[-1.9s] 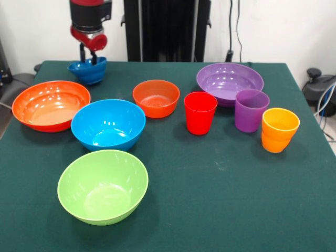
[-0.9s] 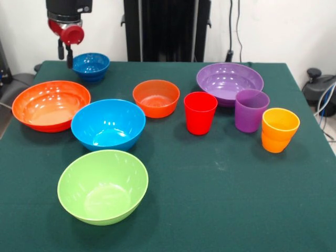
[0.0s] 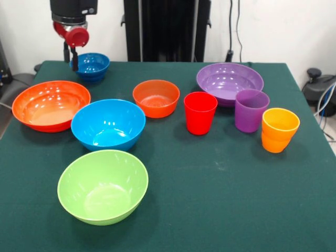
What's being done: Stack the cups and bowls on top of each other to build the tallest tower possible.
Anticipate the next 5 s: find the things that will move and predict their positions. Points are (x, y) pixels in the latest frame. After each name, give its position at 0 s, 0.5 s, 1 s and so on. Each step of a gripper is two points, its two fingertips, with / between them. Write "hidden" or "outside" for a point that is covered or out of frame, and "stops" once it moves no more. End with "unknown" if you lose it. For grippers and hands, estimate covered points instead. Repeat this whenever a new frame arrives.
small blue bowl: (90, 67) (90, 67) (90, 67) (90, 67) (90, 67) (91, 66) (94, 64) (92, 63) (84, 56) (77, 54) (73, 54)
gripper: (76, 70)/(70, 63) (85, 72)/(79, 65) (87, 70)/(81, 62) (100, 69)/(93, 61) (112, 70)/(105, 62) (114, 68)/(106, 60) (114, 66)/(106, 58) (110, 66)/(102, 59) (97, 60)/(97, 60) (91, 60)/(91, 60) (86, 61)/(86, 61)

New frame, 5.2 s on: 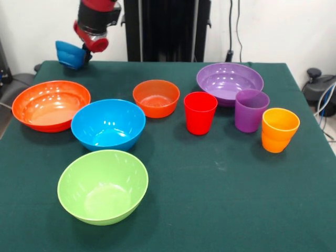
small blue bowl: (72, 55) (75, 56) (79, 59) (85, 60) (97, 57) (112, 54) (120, 50) (118, 39) (112, 35) (116, 41) (125, 51)
gripper: (85, 62)/(85, 62) (82, 60)/(82, 60) (87, 67)/(87, 67) (89, 68)/(89, 68) (99, 63)/(99, 63) (114, 58)/(114, 58) (122, 54)/(122, 54) (119, 41)/(119, 41) (106, 31)/(106, 31) (112, 35)/(112, 35) (119, 50)/(119, 50)

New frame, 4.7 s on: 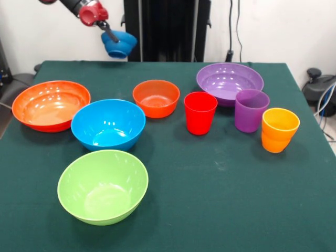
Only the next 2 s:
small blue bowl: (119, 44) (127, 55) (132, 57) (141, 58) (144, 58)
gripper: (116, 41)/(116, 41) (119, 54)/(119, 54) (121, 57)/(121, 57) (133, 60)/(133, 60) (135, 62)/(135, 62)

